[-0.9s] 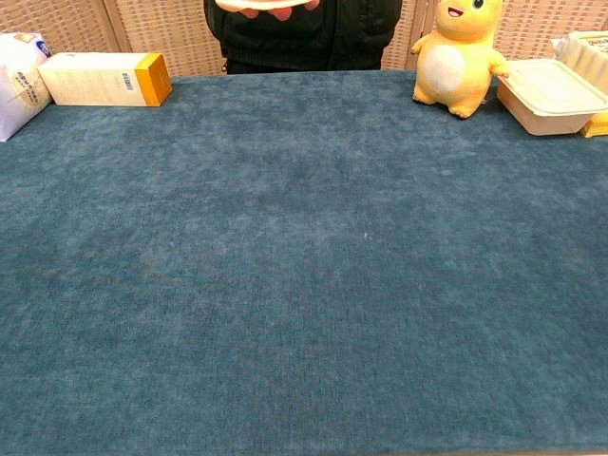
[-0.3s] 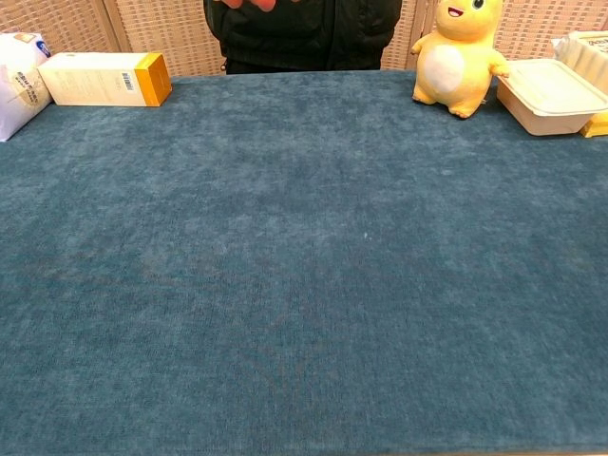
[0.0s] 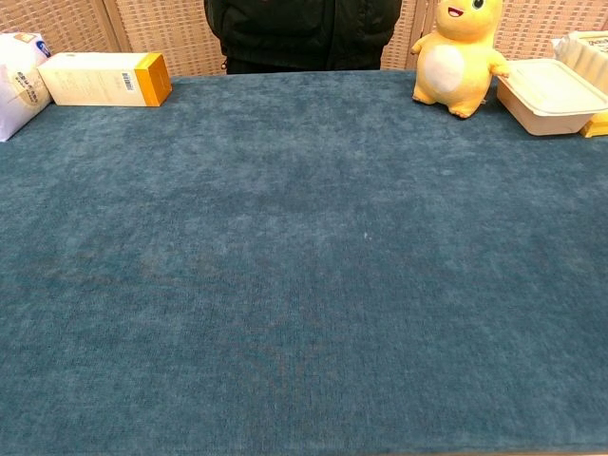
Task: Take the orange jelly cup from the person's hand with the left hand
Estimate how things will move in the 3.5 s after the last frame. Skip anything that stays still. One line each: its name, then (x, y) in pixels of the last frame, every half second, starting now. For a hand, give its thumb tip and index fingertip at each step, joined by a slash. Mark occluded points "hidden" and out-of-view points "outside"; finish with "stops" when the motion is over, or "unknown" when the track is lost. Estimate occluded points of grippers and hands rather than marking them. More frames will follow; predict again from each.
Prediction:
orange jelly cup: hidden hidden hidden hidden hidden hidden (86, 53) (108, 143)
left robot hand: outside outside outside outside outside outside (82, 103)/(112, 25) (105, 181)/(132, 119)

